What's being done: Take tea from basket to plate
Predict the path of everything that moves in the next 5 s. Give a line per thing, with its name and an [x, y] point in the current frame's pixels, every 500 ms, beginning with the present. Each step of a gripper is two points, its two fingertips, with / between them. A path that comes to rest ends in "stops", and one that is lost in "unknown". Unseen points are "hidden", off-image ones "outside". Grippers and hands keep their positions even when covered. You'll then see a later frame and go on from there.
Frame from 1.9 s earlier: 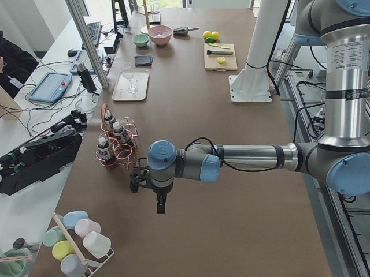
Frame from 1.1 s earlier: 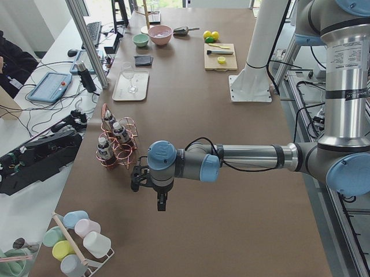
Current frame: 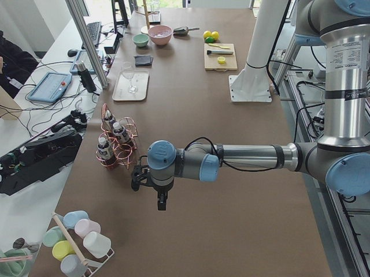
robot's left gripper: [163, 206]/[164, 184] [163, 206]/[165, 185] [162, 206]/[164, 184] [163, 206]/[165, 185] [163, 207]/[165, 185] [163, 207]/[165, 185] [163, 206]/[165, 185] [163, 207]/[164, 185] [159, 204]/[163, 183] [134, 185]/[150, 169] [100, 135]/[122, 127]

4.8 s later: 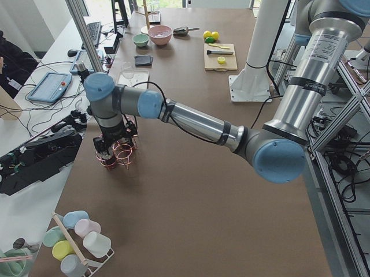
copper wire basket: [118, 141] [118, 141] [118, 141] [118, 141] [118, 141] [118, 142] [117, 142] [123, 137] [132, 129] [141, 120] [154, 112]
tea bottle with white cap: [112, 123] [112, 123] [112, 123] [112, 123] [112, 124] [112, 124] [111, 124] [116, 120] [123, 112] [131, 105] [145, 98]
tea bottle with white cap: [106, 152] [106, 152] [106, 152] [106, 152] [106, 152] [106, 153] [106, 153] [111, 149] [119, 141] [128, 133] [142, 125]
tea bottle with white cap: [123, 136] [123, 136] [123, 136] [123, 136] [122, 136] [122, 136] [122, 136] [128, 132] [138, 124] [148, 117] [161, 110]
robot's left gripper: [110, 154]/[130, 143] [99, 114]/[122, 110] [105, 107]/[126, 105] [98, 106]/[118, 104] [93, 111]/[113, 110] [93, 115]/[112, 114] [97, 116]/[109, 115] [99, 114]/[104, 113] [104, 101]/[109, 101] [122, 89]/[127, 89] [137, 83]/[142, 83]

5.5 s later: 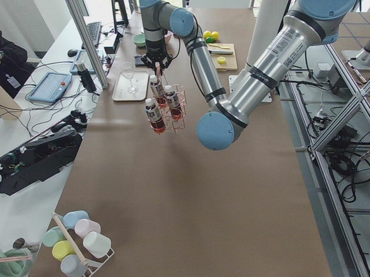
copper wire basket: [166, 105] [177, 90] [185, 83] [190, 78] stops
tea bottle with white cap: [158, 92] [170, 78] [178, 71] [183, 67] [183, 66] [183, 65] [183, 65] [184, 65] [182, 62] [178, 57] [169, 53]
tea bottle with white cap: [155, 116] [166, 100] [175, 92] [182, 87] stops
tea bottle with white cap: [173, 103] [184, 89] [191, 81] [197, 76] stops
robot's left gripper: [156, 75]/[161, 75] [172, 62]/[176, 62] [181, 56]/[185, 56] [187, 52]/[190, 52] stops
robot's right gripper: [189, 3]/outside [183, 10]/[182, 6] [180, 21]/[181, 17] [178, 34]/[181, 29] [175, 43]/[181, 38] [173, 50]/[180, 46] [178, 55]/[184, 50] [180, 56]/[185, 52] [182, 55]/[184, 53] [176, 45]/[179, 44] [166, 32]/[170, 31]

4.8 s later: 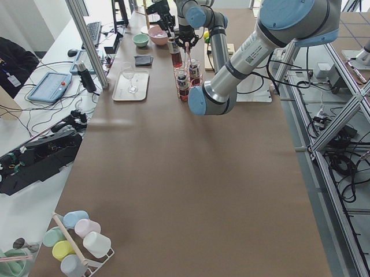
copper wire basket: [189, 77] [189, 77] [188, 78] [183, 78] [177, 85] [168, 110] [158, 124] [148, 126] [136, 131] [124, 137] [118, 141]
tea bottle with white cap: [175, 53] [160, 53] [148, 55] [142, 62] [138, 66] stops
tea bottle with white cap: [183, 86] [182, 86] [180, 87] [175, 89] [168, 98] [158, 124] [148, 140] [136, 141] [123, 146] [111, 150] [104, 155]
tea bottle with white cap: [195, 73] [195, 74] [193, 74] [189, 75] [183, 82] [174, 107] [165, 122] [155, 123] [143, 128] [131, 133] [125, 137]
robot's left gripper: [185, 53]/[189, 53] [186, 53]/[189, 53] [185, 50]/[188, 49] [180, 45]/[184, 45] [171, 57]/[175, 57] [158, 81]/[163, 81] [148, 99]/[153, 99] [131, 97]/[137, 97] [121, 94]/[126, 95] [109, 106]/[114, 106] [96, 123]/[102, 123]
robot's right gripper: [170, 36]/[174, 34] [156, 34]/[160, 32] [142, 43]/[145, 41] [136, 51]/[139, 49] [136, 55]/[137, 53] [133, 54]/[135, 51] [132, 52]/[134, 50] [134, 43]/[138, 38] [153, 30]/[154, 25] [179, 16]/[179, 11] [190, 6]/[190, 1]

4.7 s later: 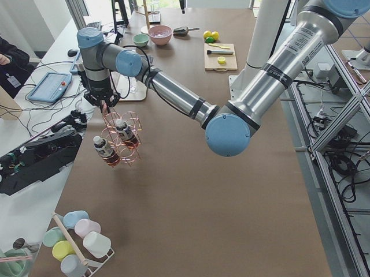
copper wire basket: [120, 138] [117, 143] [114, 147] [112, 149] [113, 145] [115, 142] stops
tea bottle with white cap: [106, 152] [103, 156] [99, 161] [97, 163] [99, 159] [101, 155] [102, 154] stops
tea bottle with white cap: [127, 134] [124, 139] [120, 143] [118, 145] [119, 141] [121, 138] [122, 138] stops
robot's left gripper: [103, 113]/[109, 113] [94, 126]/[100, 126] [93, 127]/[98, 127] [92, 123]/[97, 124] [93, 121]/[98, 122] [95, 121]/[100, 121] [91, 121]/[103, 121] [86, 119]/[107, 120] [91, 117]/[112, 114] [104, 132]/[119, 121] [114, 168]/[123, 152]
robot's right gripper: [185, 12]/[185, 7] [192, 4]/outside [195, 2]/outside [198, 0]/outside outside [196, 0]/outside [192, 2]/outside stops

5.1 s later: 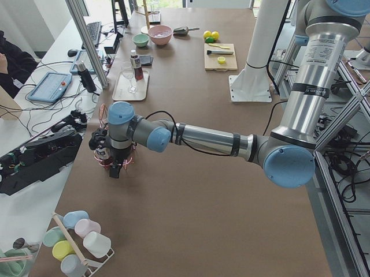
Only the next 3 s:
robot's left gripper: [116, 175]/[124, 158] [130, 194]/[134, 175] [143, 189]/[146, 168] [154, 198]/[156, 176] [162, 209]/[164, 186] stops

